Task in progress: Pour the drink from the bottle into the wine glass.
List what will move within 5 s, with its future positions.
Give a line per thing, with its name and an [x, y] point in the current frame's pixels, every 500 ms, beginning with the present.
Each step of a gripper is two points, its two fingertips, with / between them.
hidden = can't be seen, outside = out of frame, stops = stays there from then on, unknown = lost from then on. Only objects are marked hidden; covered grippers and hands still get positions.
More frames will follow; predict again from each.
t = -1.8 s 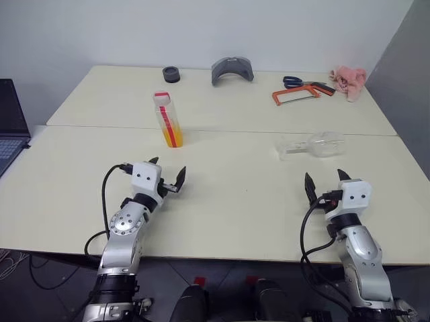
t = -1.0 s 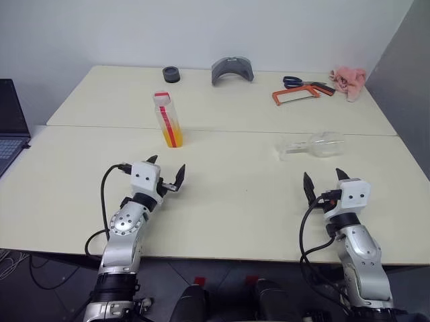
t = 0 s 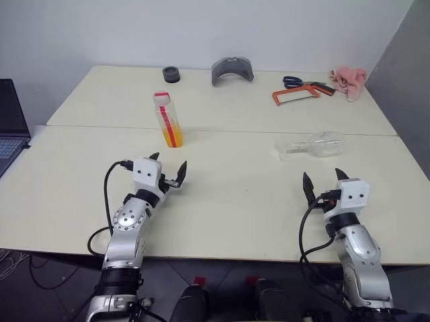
clear bottle with orange drink: [169, 121] [169, 121] [169, 121] [169, 121] [169, 121] [169, 121] [169, 121] [185, 124] [225, 147] [255, 179] [255, 178]
bottle cap with red stripe: [162, 97] [162, 97] [162, 97] [162, 97] [162, 97] [162, 97] [164, 97] [181, 99] [225, 123] [260, 158] [261, 158]
left gripper: [159, 152]/[187, 161] [150, 144]/[179, 149] [149, 132]/[178, 134] [150, 122]/[179, 124] [149, 109]/[180, 110] [151, 104]/[181, 106] [155, 103]/[179, 104] [174, 105]/[194, 108] [224, 129]/[237, 138] [268, 162]/[271, 180] [268, 162]/[271, 180]
right gripper: [304, 172]/[335, 168] [271, 176]/[296, 160] [260, 180]/[281, 160] [251, 180]/[270, 156] [247, 180]/[265, 154] [246, 179]/[263, 153] [245, 179]/[263, 152] [250, 178]/[268, 151] [257, 171]/[278, 144] [247, 165]/[271, 140] [242, 159]/[266, 140]

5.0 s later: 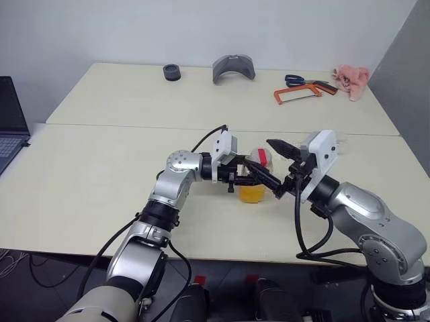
clear bottle with orange drink: [255, 178] [255, 178] [257, 175] [259, 173] [259, 171] [261, 177] [260, 175] [261, 170] [261, 170] [261, 175] [259, 177]
bottle cap with red stripe: [261, 158] [261, 159] [262, 155] [264, 152] [265, 149] [266, 156] [266, 154] [266, 149] [266, 149] [266, 155] [264, 158]
left gripper: [268, 162]/[271, 180] [269, 163]/[272, 181] [270, 160]/[274, 178] [271, 157]/[276, 174] [271, 155]/[276, 171] [274, 161]/[277, 179] [274, 159]/[277, 177] [273, 155]/[277, 172] [273, 155]/[277, 172] [275, 161]/[278, 178] [272, 162]/[275, 180]
right gripper: [242, 159]/[266, 140] [248, 165]/[256, 148] [249, 158]/[265, 141] [249, 151]/[274, 135] [250, 147]/[272, 134] [253, 161]/[263, 144] [254, 158]/[271, 140] [252, 149]/[275, 136] [251, 147]/[269, 137] [253, 159]/[261, 144] [262, 173]/[271, 142]

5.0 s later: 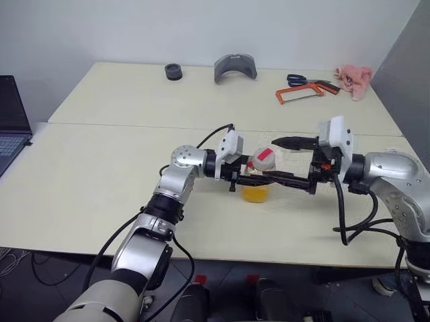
left gripper: [272, 162]/[275, 180] [275, 161]/[277, 179] [276, 161]/[279, 179] [279, 170]/[282, 188] [271, 163]/[274, 181] stops
right gripper: [262, 173]/[271, 142] [249, 153]/[275, 134] [253, 154]/[268, 142] [259, 171]/[264, 151] [252, 172]/[271, 144] [256, 169]/[277, 143] [261, 167]/[283, 143] [264, 165]/[288, 142] [267, 164]/[290, 142] [272, 169]/[295, 147] [275, 178]/[295, 152]

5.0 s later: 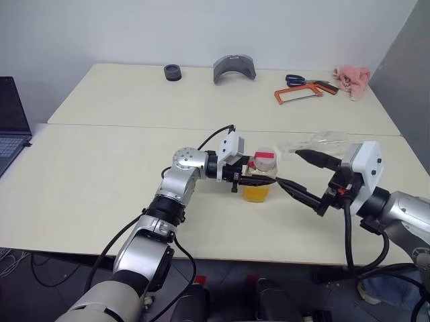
clear bottle with orange drink: [260, 177] [263, 177] [265, 176] [265, 175] [265, 175] [258, 173] [235, 159] [195, 136] [166, 131] [148, 127] [148, 127]
bottle cap with red stripe: [265, 157] [268, 158] [269, 157] [270, 156] [269, 150] [305, 176] [332, 198] hidden hidden hidden [337, 203]
left gripper: [273, 162]/[277, 180] [276, 164]/[279, 182] [278, 162]/[282, 180] [278, 162]/[282, 180] [278, 162]/[282, 180] [271, 160]/[275, 177] [242, 143]/[251, 157] [192, 122]/[209, 129] [161, 119]/[180, 123] [136, 126]/[167, 130] [139, 150]/[168, 155]
right gripper: [275, 178]/[295, 152] [256, 168]/[279, 140] [255, 166]/[277, 140] [257, 160]/[268, 144] [256, 153]/[268, 139] [291, 175]/[306, 167] [310, 195]/[331, 184] [270, 183]/[291, 161] [229, 175]/[247, 150] [208, 175]/[225, 149] [229, 196]/[248, 174]

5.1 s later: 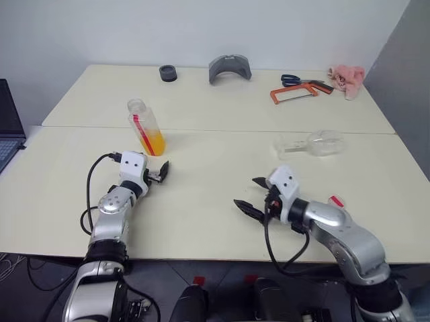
clear bottle with orange drink: [148, 127] [148, 127] [148, 128] [144, 129] [140, 130] stops
clear wine glass: [313, 146] [313, 146] [312, 145] [307, 142] [303, 137] [299, 134] [300, 134] [302, 133] [300, 128] [271, 131] [239, 131]
left gripper: [139, 155]/[169, 160] [183, 162]/[203, 179] [214, 159]/[226, 184] [218, 166]/[228, 193] [219, 165]/[228, 192] [221, 164]/[229, 191] [221, 165]/[230, 192] [222, 166]/[230, 193] [222, 166]/[230, 194] [214, 167]/[224, 193] [191, 158]/[206, 181]
right gripper: [233, 200]/[252, 179] [271, 169]/[277, 159] [297, 155]/[292, 141] [303, 150]/[300, 130] [301, 145]/[297, 125] [295, 143]/[290, 124] [288, 142]/[283, 125] [291, 138]/[289, 128] [281, 136]/[282, 129] [258, 147]/[259, 141] [231, 145]/[234, 141]

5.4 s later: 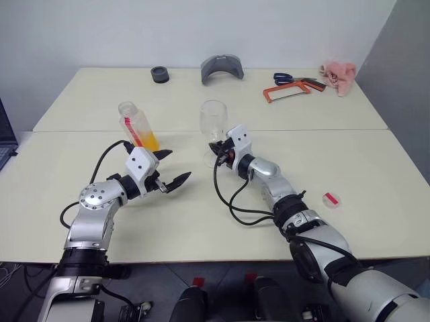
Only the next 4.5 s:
clear bottle with orange drink: [139, 130] [139, 130] [139, 130] [144, 129] [150, 127] [150, 127] [150, 127] [151, 127] [167, 119] [185, 93]
left gripper: [173, 151]/[191, 172] [176, 142]/[196, 164] [169, 138]/[191, 157] [146, 149]/[173, 162] [124, 148]/[154, 157] [127, 133]/[157, 141] [133, 123]/[162, 130] [139, 119]/[162, 125] [159, 113]/[177, 119] [185, 80]/[199, 97]
right gripper: [209, 144]/[215, 141] [204, 153]/[221, 142] [218, 167]/[236, 153] [227, 182]/[243, 160] [226, 191]/[241, 161] [224, 188]/[240, 159] [222, 184]/[238, 154] [221, 180]/[237, 150] [228, 165]/[248, 137] [235, 149]/[259, 123]

